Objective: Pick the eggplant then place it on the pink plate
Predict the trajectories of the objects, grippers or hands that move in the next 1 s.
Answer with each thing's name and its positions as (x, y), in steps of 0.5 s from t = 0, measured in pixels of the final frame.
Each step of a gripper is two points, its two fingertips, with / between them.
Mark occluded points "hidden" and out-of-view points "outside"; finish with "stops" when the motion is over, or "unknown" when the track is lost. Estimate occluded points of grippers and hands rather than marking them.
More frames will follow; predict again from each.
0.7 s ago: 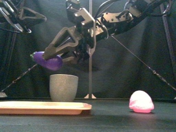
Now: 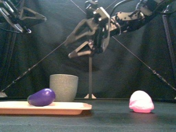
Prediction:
right gripper: (65, 45)/(69, 56) (110, 12)/(107, 26) (139, 7)/(132, 20)

